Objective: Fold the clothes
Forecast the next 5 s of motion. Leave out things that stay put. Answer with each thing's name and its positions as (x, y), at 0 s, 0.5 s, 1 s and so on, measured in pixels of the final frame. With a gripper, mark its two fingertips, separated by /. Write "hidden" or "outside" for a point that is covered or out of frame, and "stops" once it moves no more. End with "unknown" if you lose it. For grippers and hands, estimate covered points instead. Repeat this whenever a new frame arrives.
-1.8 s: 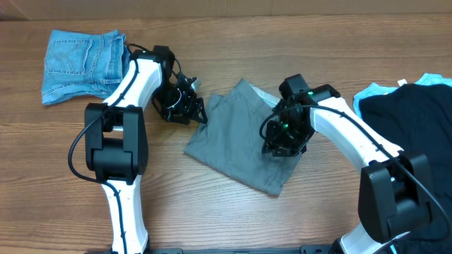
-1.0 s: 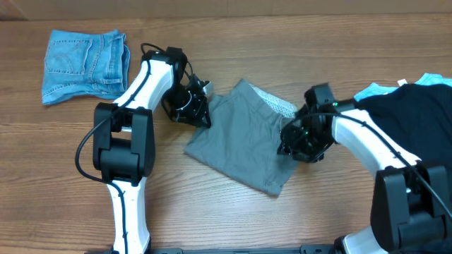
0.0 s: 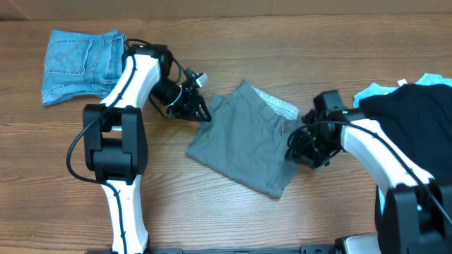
grey shorts: (246, 137) (246, 137) (241, 138) (236, 138) (234, 138) (234, 138) (234, 138) (232, 131) (232, 131) (234, 133) (235, 134)
robot's left gripper: (207, 120)/(210, 119) (218, 130)/(218, 130) (202, 137)/(203, 137) (182, 97)/(185, 97) (161, 91)/(167, 91) (192, 137)/(195, 137) (190, 142)/(191, 142) (174, 97)/(180, 95) (185, 135)/(190, 134) (192, 122)/(194, 122) (180, 88)/(187, 86)
robot's right gripper: (286, 157)/(293, 159) (282, 148)/(285, 149) (286, 172)/(287, 172) (285, 136)/(286, 136) (280, 122)/(282, 123) (275, 123)/(277, 124) (287, 146)/(287, 146) (285, 125)/(287, 125) (274, 119)/(277, 119) (280, 142)/(280, 142) (273, 131)/(277, 131)

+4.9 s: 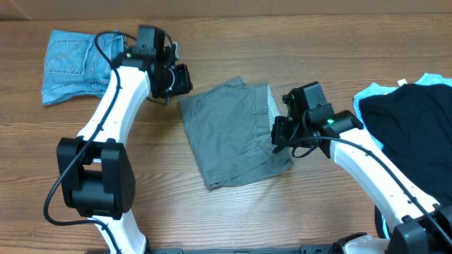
grey shorts: (235, 134) (235, 134) (235, 134) (237, 136) (237, 136) (235, 135) (232, 134) (229, 132) (225, 130) (215, 127) (210, 126)
robot's left gripper: (184, 89)/(190, 87) (170, 106)/(181, 104) (198, 136)/(199, 136) (197, 105)/(200, 104) (199, 138)/(202, 137) (202, 148)/(202, 148) (176, 105)/(181, 104) (198, 152)/(203, 152) (188, 155)/(192, 154) (160, 109)/(170, 107) (149, 121)/(162, 119)
robot's right gripper: (273, 135)/(274, 135) (284, 117)/(290, 119) (284, 144)/(285, 144) (287, 157)/(287, 158) (284, 131)/(287, 132) (284, 130)/(287, 131) (283, 128)/(287, 129) (281, 129)/(286, 130) (281, 129)/(286, 130) (273, 116)/(282, 117) (260, 115)/(273, 114)

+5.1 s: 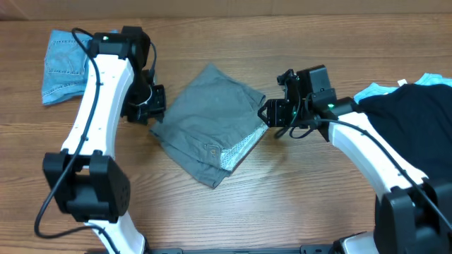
grey shorts: (210, 126) (210, 126) (210, 126) (211, 124) (214, 118) (217, 116) (217, 116) (223, 117) (230, 118) (232, 119) (233, 121)
robot's left gripper: (146, 126)/(160, 123) (141, 151)/(170, 141) (181, 173)/(201, 151) (189, 162)/(200, 139) (194, 148)/(202, 130) (187, 152)/(198, 132) (186, 154)/(197, 135) (200, 138)/(210, 120) (204, 132)/(216, 114) (206, 132)/(217, 122) (213, 129)/(214, 129)
robot's right gripper: (259, 114)/(272, 115) (248, 117)/(259, 119) (248, 121)/(258, 124) (249, 123)/(258, 126) (249, 125)/(259, 128) (240, 130)/(244, 131) (222, 145)/(225, 146) (221, 146)/(224, 147) (222, 147)/(224, 148) (222, 148)/(225, 149) (224, 150)/(226, 151)

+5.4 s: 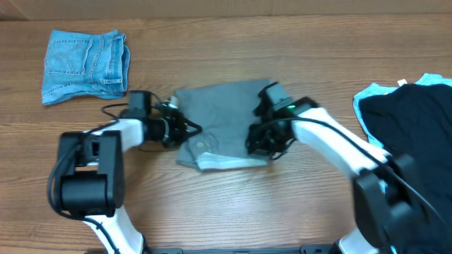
grey shorts: (224, 125) (149, 68) (93, 24) (80, 12) (86, 18) (95, 19) (93, 9) (96, 9) (95, 21) (90, 35) (92, 49)
robot's left gripper: (198, 128)/(198, 128) (159, 55)/(159, 54) (61, 12)/(61, 12) outside (79, 19)/(80, 19) outside outside outside (84, 1)/(85, 0) (84, 25)/(84, 24) (84, 59)/(84, 58)
robot's right gripper: (251, 150)/(253, 150) (266, 131)/(268, 131) (268, 137)/(270, 137) (268, 137)/(270, 137) (272, 145)/(273, 145) (273, 147)/(274, 147) (273, 149)/(275, 149) (275, 153)/(276, 153) (274, 153)/(275, 153) (271, 147)/(273, 147) (269, 143)/(272, 143)

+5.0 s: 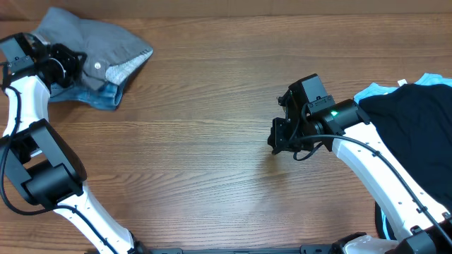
grey shorts: (92, 49) (90, 57) (90, 57) (92, 61) (95, 63) (93, 62) (89, 62) stops
robot's left gripper: (84, 59)/(84, 58) (64, 100)/(72, 71) (25, 70)/(40, 49) (84, 65)/(84, 65) (94, 81)/(94, 81) (78, 64)/(92, 53) (87, 101)/(122, 93) (91, 165)/(140, 164) (86, 165)/(135, 163) stops
robot's right gripper: (269, 143)/(272, 143) (270, 144)/(272, 145) (269, 142)/(271, 142) (266, 141)/(268, 142) (266, 145)/(268, 145) (277, 141)/(280, 142) (279, 109)/(302, 107) (314, 129)/(355, 117) (313, 137)/(354, 127) (313, 138)/(354, 128) (313, 144)/(355, 135)

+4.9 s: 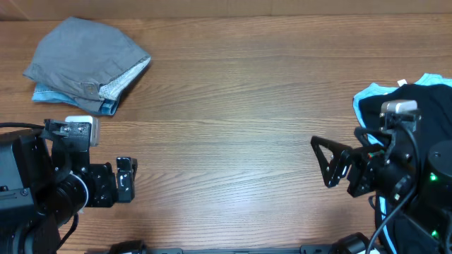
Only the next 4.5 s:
robot's left gripper: (86, 165)/(135, 163) (86, 165)/(135, 163) (86, 165)/(135, 164) (86, 165)/(135, 164) (86, 165)/(135, 164) (86, 165)/(135, 164) (76, 137)/(130, 141) (102, 147)/(149, 153) (121, 151)/(161, 157) (124, 153)/(162, 158)
robot's right gripper: (313, 141)/(354, 132) (341, 112)/(388, 111) (333, 144)/(371, 145) (319, 149)/(352, 147) stops

